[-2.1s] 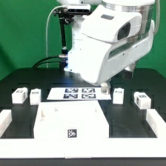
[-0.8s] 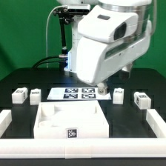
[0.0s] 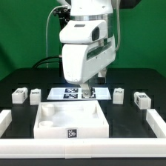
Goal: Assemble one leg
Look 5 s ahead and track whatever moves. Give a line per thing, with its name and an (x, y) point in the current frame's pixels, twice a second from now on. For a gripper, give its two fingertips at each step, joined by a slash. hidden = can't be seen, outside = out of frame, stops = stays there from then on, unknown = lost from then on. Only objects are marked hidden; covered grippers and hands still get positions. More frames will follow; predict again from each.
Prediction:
white square tabletop: (71, 120) (71, 120) (71, 120) (71, 120) (71, 120) (68, 120) (68, 120) (83, 121) (113, 125) (121, 126) (121, 126)
gripper: (89, 95)/(100, 86) (72, 96)/(76, 89) (72, 97)/(74, 90) (69, 113)/(69, 103) (67, 113)/(67, 106) (67, 110)/(67, 109) (67, 110)/(67, 109) (85, 110)/(85, 109) (108, 114)/(108, 113) (113, 115)/(113, 115) (114, 120)/(112, 111)

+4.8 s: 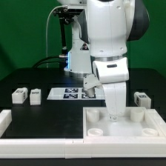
gripper: (114, 118)/(112, 112) (114, 121)/(111, 110) (114, 121)/(111, 109) (113, 102)/(115, 93) (110, 101)/(117, 93) (104, 100)/(122, 93) (111, 98)/(133, 94) (129, 96)/(150, 92) (128, 94)/(149, 90) (133, 94)/(154, 91) (134, 99)/(155, 96)

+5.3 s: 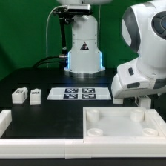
white table leg: (142, 100) (144, 95) (145, 89) (147, 85) (147, 83) (143, 83) (139, 83) (144, 90) (147, 93) (152, 101) (153, 109)
gripper: (134, 101)/(155, 98) (140, 100)/(149, 98) (140, 100)/(149, 98) (141, 80)/(151, 78) (143, 84)/(153, 82) (136, 82)/(147, 80) (133, 82)/(144, 81) (138, 89)/(149, 87) (139, 94)/(150, 92) (144, 101)/(156, 99) (144, 111)/(157, 109)

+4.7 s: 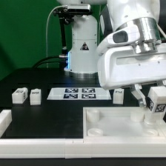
white table leg: (156, 105) (151, 111) (153, 110) (152, 113) (151, 116) (150, 116) stops
gripper: (148, 106)/(160, 104) (143, 113)/(155, 111) (145, 112)/(157, 110) (143, 112)/(155, 110) (142, 118)/(154, 115) (137, 119)/(159, 115) (135, 120)/(161, 115) (136, 106)/(163, 102) (138, 107)/(165, 102) (138, 107)/(165, 102) (137, 111)/(163, 105)

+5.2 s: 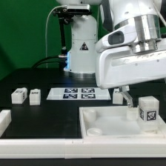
gripper: (137, 109)/(165, 102) (139, 106)/outside (140, 106)/outside (136, 111)/outside (143, 111)/(159, 107) (143, 110)/(158, 108) (147, 106)/(160, 109) (155, 105)/(165, 112) (149, 104)/outside (140, 109)/outside (144, 111)/outside

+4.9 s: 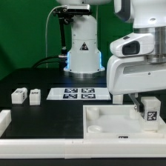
white table leg: (150, 116) (153, 115) (151, 115) (150, 115) (149, 116) (150, 116) (150, 116) (150, 116) (150, 116) (149, 116) (148, 117)
gripper: (144, 111)/outside (148, 111)/outside (146, 111)/(161, 109) (143, 110)/(158, 110) (146, 109)/(157, 112) (147, 108)/(160, 113) (139, 110)/outside (137, 112)/outside (137, 114)/(164, 110) (144, 113)/(157, 111) (141, 112)/(156, 112)

